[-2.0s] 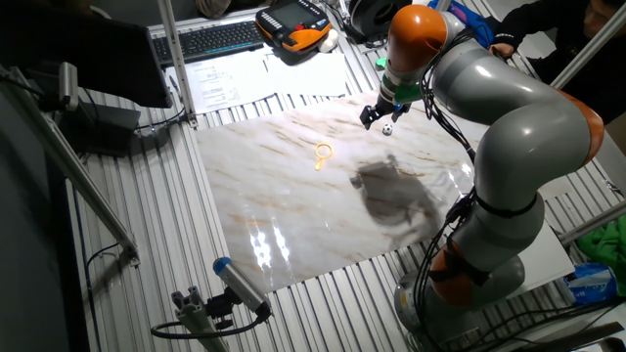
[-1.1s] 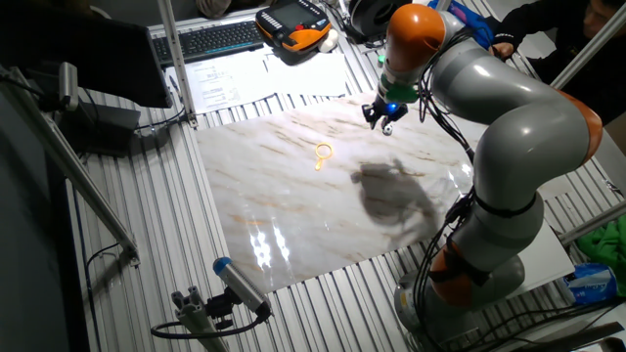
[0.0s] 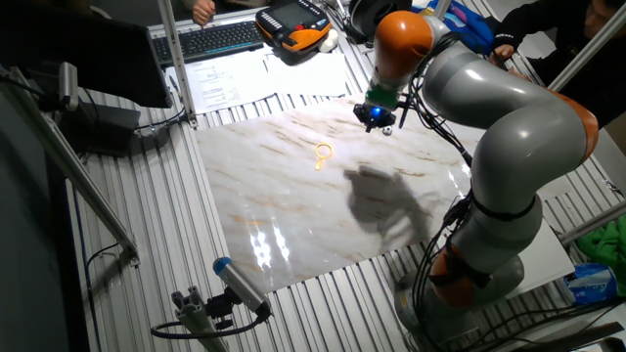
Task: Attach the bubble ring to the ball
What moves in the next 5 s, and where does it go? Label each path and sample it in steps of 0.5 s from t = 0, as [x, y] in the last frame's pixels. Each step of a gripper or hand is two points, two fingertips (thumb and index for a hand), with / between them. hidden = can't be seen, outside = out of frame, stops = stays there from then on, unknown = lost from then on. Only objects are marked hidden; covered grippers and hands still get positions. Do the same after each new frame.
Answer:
hand on the left: [211, 10]/[213, 15] [212, 10]/[213, 15] outside [134, 23]/[130, 25] [136, 23]/[130, 25] [138, 22]/[132, 25] [141, 22]/[128, 23] [145, 23]/[121, 19] [149, 21]/[129, 15] [150, 15]/[147, 15] [152, 10]/[164, 16]

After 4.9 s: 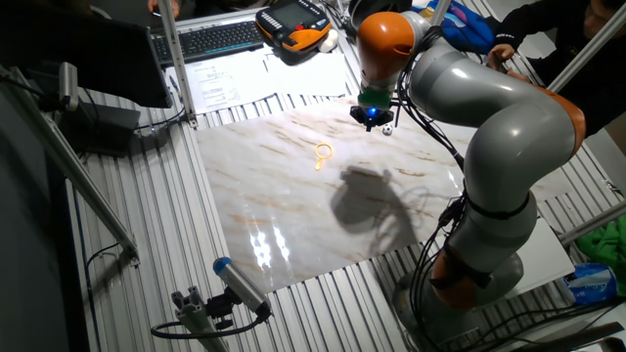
hand on the left: [151, 10]/[161, 16] [156, 11]/[174, 17] [156, 11]/[176, 18] [156, 11]/[176, 18] [157, 11]/[176, 18] [158, 11]/[177, 18] [158, 11]/[177, 18] outside outside [317, 11]/[324, 8] [330, 16]/[337, 13]

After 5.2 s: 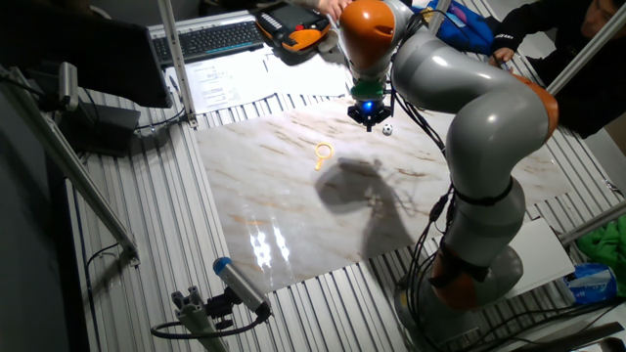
hand on the left: [335, 18]/[342, 16] [338, 20]/[345, 17] [338, 19]/[345, 17] [337, 17]/[345, 14] [330, 11]/[337, 11] [327, 13]/[335, 12] [325, 7]/[333, 6] outside outside outside outside

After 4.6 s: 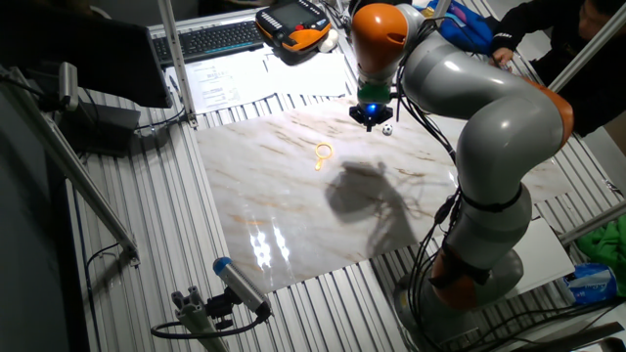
hand on the right: [505, 65]/[495, 64] [508, 67]/[494, 66] [507, 64]/[494, 66] [512, 63]/[500, 67] [518, 62]/[508, 69] [524, 61]/[516, 70] [532, 59]/[524, 67] [543, 56]/[537, 62] [554, 54]/[548, 56] outside outside

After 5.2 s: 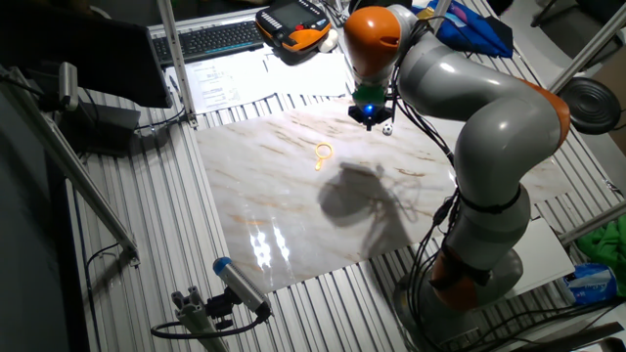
hand on the left: outside [119, 14]/[112, 18] [144, 8]/[135, 12] [211, 7]/[211, 12] [224, 8]/[226, 13] stops

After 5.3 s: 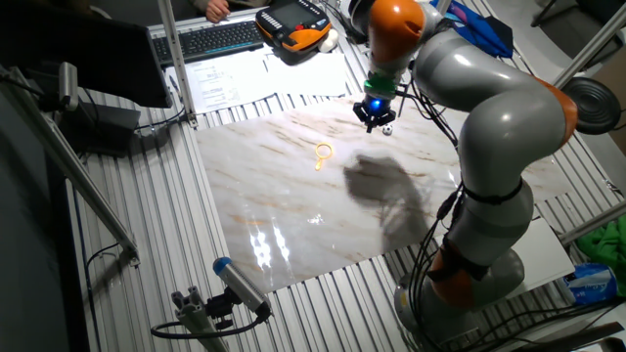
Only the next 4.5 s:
gripper: [368, 131]/[368, 131] [368, 131]/[368, 131] [357, 137]/[360, 138] [349, 143]/[352, 145] [336, 146]/[343, 151] [328, 149]/[336, 155] [326, 148]/[337, 157] [328, 150]/[335, 156] [322, 150]/[333, 158] [317, 153]/[328, 161]

